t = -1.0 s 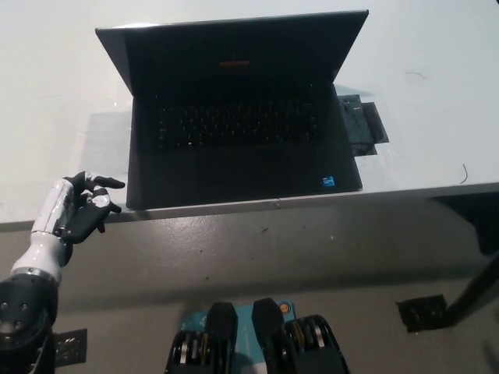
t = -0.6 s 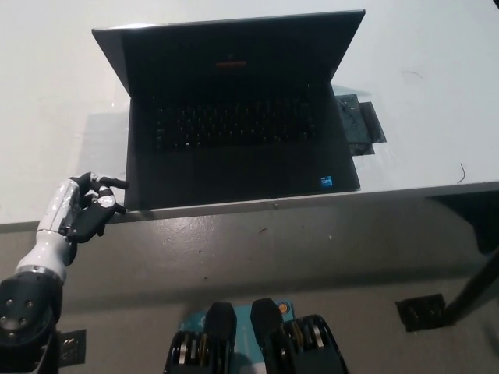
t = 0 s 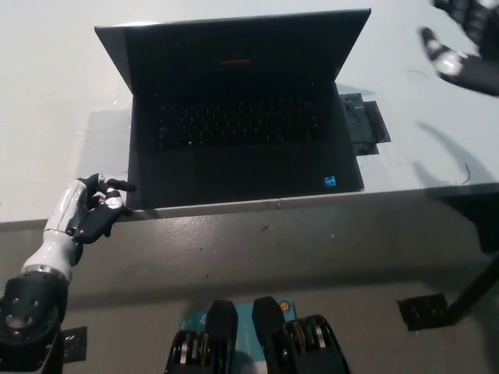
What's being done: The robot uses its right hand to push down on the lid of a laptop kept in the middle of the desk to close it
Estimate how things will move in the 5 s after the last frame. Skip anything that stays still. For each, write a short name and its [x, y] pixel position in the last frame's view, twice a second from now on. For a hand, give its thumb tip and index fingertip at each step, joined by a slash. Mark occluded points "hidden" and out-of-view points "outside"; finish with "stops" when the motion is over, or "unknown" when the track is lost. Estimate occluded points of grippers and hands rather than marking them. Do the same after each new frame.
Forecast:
grey laptop: [239, 109] [239, 109] [238, 109] [235, 109] [236, 117] [239, 139] [239, 143] stops
left robot hand: [131, 213]/[135, 189] [131, 215]/[136, 191] [130, 217]/[137, 192] [133, 217]/[140, 192] [131, 212]/[140, 187] [128, 212]/[138, 185] [128, 208]/[138, 178] [126, 208]/[136, 176] [124, 209]/[135, 177] stops
right robot hand: [424, 30]/[435, 2] [321, 1]/[326, 0] [303, 11]/[298, 0] [303, 35]/[291, 0] [306, 59]/[291, 5] [317, 109]/[301, 52] [335, 172]/[327, 125] [336, 187]/[334, 142] [366, 166]/[365, 113] [436, 164]/[440, 101] [480, 226]/[491, 169]

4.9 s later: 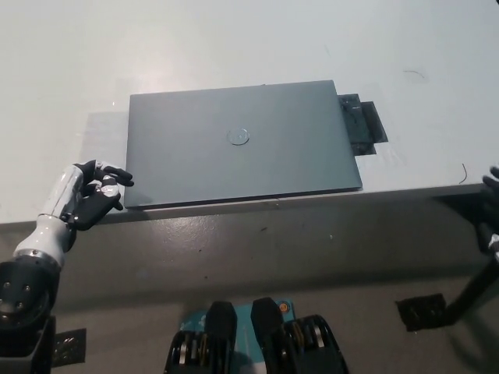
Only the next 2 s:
left robot hand: [122, 208]/[132, 177] [121, 207]/[131, 177] [125, 200]/[132, 176] [126, 199]/[132, 175] [130, 196]/[135, 174]

